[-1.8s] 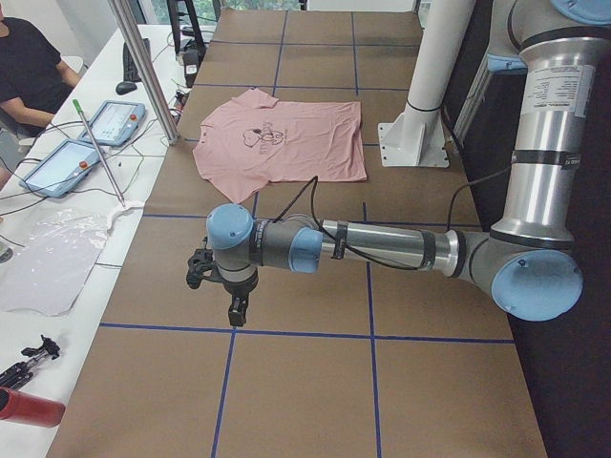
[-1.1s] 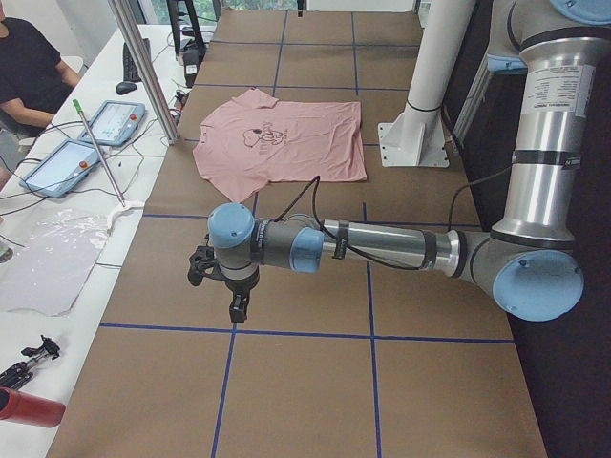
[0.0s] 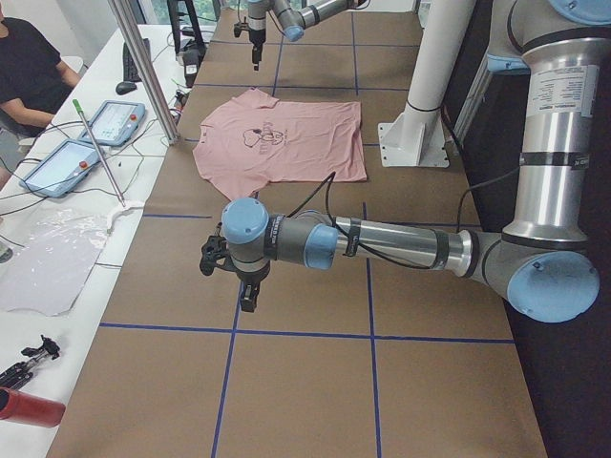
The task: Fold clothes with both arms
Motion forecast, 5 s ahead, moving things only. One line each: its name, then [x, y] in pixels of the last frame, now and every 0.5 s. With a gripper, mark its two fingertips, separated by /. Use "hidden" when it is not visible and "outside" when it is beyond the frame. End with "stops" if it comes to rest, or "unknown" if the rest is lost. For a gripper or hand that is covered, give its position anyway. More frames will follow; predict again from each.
robot's left gripper: [252, 305]/[260, 272] [253, 306]/[261, 273] [254, 307]/[262, 274] [255, 307]/[262, 275] [255, 308]/[263, 275] [255, 307]/[263, 275] [254, 297]/[262, 264] [248, 260]/[256, 230] [232, 219]/[239, 195] [227, 213]/[232, 194] [233, 210]/[236, 195]
robot's right gripper: [256, 73]/[259, 64] [247, 87]/[253, 78] [247, 90]/[253, 83] [250, 92]/[254, 86] [251, 90]/[251, 89] [248, 100]/[248, 100] [243, 115]/[244, 114] [241, 109]/[246, 101] [260, 94]/[263, 87] [269, 85]/[272, 79] [270, 84]/[273, 78]

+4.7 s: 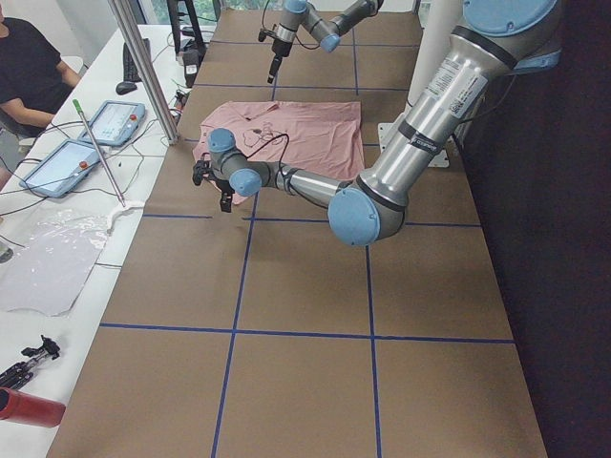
robot's left gripper: [229, 212]/[233, 194] [235, 210]/[238, 195] [237, 205]/[238, 200] [230, 180]/[230, 180] [233, 159]/[233, 159] [223, 158]/[223, 158] [232, 159]/[233, 153] [247, 151]/[250, 132] [266, 152]/[266, 132] [267, 154]/[267, 133] [268, 157]/[267, 136]
robot's right gripper: [270, 84]/[273, 78] [270, 84]/[273, 78] [270, 85]/[273, 78] [270, 85]/[273, 79] [270, 86]/[273, 79] [270, 87]/[273, 80] [270, 87]/[273, 80] [274, 87]/[280, 82] [321, 100]/[330, 95] [357, 105]/[363, 100] [356, 104]/[362, 99]

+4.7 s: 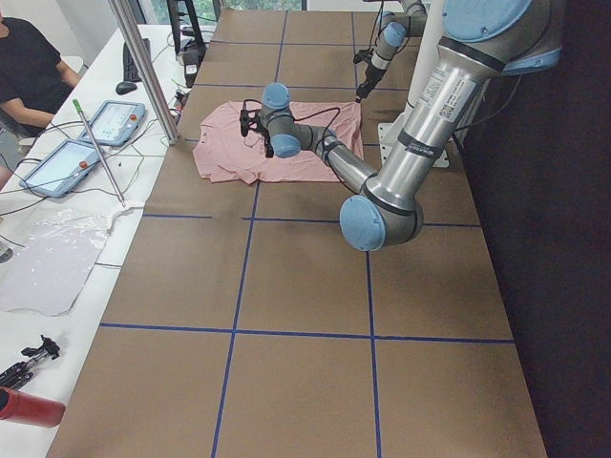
robot's left gripper: [268, 155]/[267, 134] [268, 157]/[267, 136] [268, 158]/[268, 137] [268, 158]/[268, 137] [268, 158]/[267, 137] [267, 157]/[266, 137] [280, 154]/[277, 134] [337, 168]/[328, 152] [361, 176]/[352, 164] [370, 180]/[361, 170] [366, 175]/[365, 175]

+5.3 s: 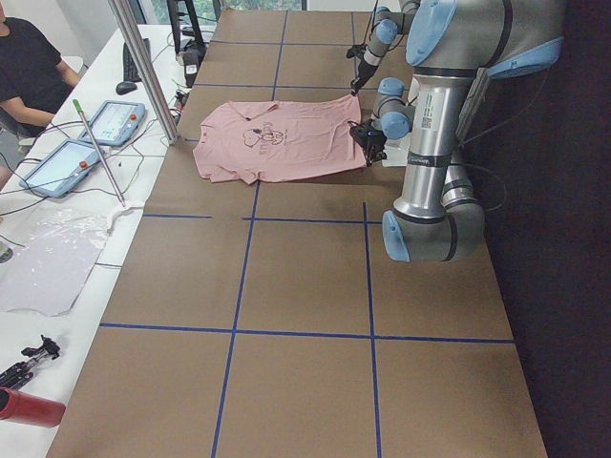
pink T-shirt: [281, 139] [290, 139] [286, 140] [275, 141] [265, 142] [262, 142] [260, 142] stops
robot's left gripper: [368, 166]/[368, 165] [380, 153]/[380, 153] [331, 143]/[331, 143] [279, 159]/[279, 159] [260, 155]/[260, 155] [248, 161]/[248, 161] [237, 171]/[237, 170] [232, 172]/[232, 172] [230, 172]/[229, 171] [227, 173]/[226, 172] [225, 176]/[225, 175]
robot's right gripper: [353, 96]/[353, 96] [366, 84]/[366, 84] [333, 87]/[333, 87] [291, 86]/[291, 86] [266, 86]/[266, 86] [253, 92]/[253, 92] [245, 97]/[245, 97] stops

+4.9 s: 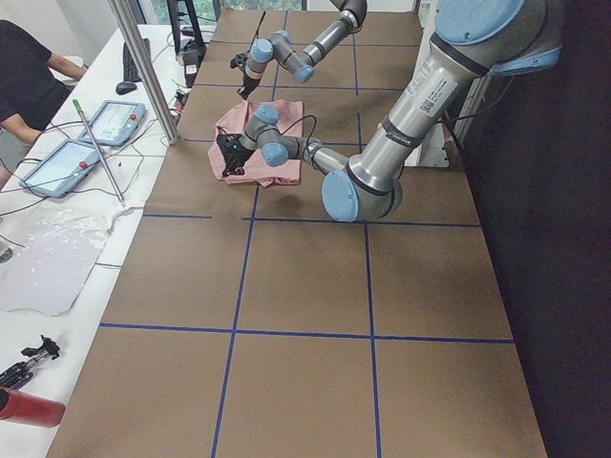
pink T-shirt: [257, 143] [257, 143] [257, 143] [257, 143] [257, 143] [257, 143] [265, 141] [280, 137] [296, 133] [308, 130] [316, 129]
robot's left gripper: [225, 176]/[225, 176] [223, 169]/[221, 163] [228, 157]/[226, 150] [228, 155]/[225, 147] [226, 155]/[224, 148] [226, 155]/[224, 148] [225, 157]/[223, 149] [224, 157]/[222, 150] [225, 151]/[223, 143] [247, 135]/[244, 125] [272, 126]/[270, 118]
robot's right gripper: [245, 100]/[245, 99] [238, 102]/[247, 96] [254, 95]/[266, 88] [277, 98]/[287, 94] [292, 102]/[301, 98] [297, 106]/[305, 101] [300, 105]/[302, 104] [302, 102]/[302, 102] [331, 89]/[331, 89] [382, 95]/[382, 95] [383, 100]/[388, 96]

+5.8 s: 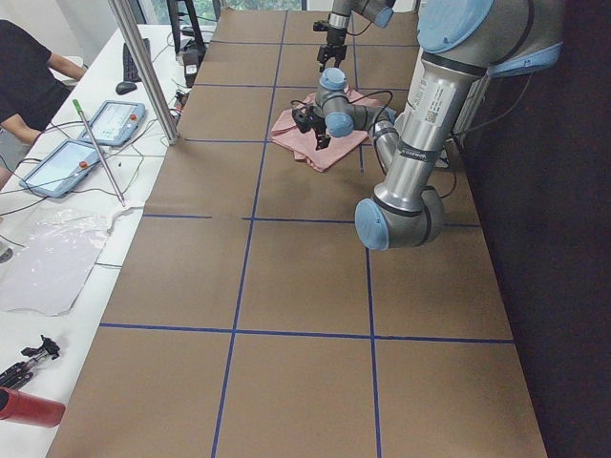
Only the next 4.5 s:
pink T-shirt: [328, 127] [328, 127] [328, 127] [328, 127] [324, 130] [313, 137] [302, 145] [293, 149] [284, 153] [280, 156]
robot's left gripper: [317, 150]/[308, 133] [329, 167]/[321, 155] [327, 172]/[320, 162] [324, 172]/[319, 165] [320, 171]/[320, 171] [293, 168]/[293, 168] [238, 164]/[238, 164] [214, 167]/[214, 164] [224, 168]/[222, 158] [225, 167]/[223, 158]
robot's right gripper: [322, 74]/[335, 72] [310, 70]/[324, 70] [309, 72]/[322, 71] [309, 72]/[322, 72] [309, 72]/[322, 72] [309, 73]/[322, 72] [309, 75]/[322, 74] [314, 99]/[326, 97] [329, 129]/[340, 126] [327, 134]/[337, 130]

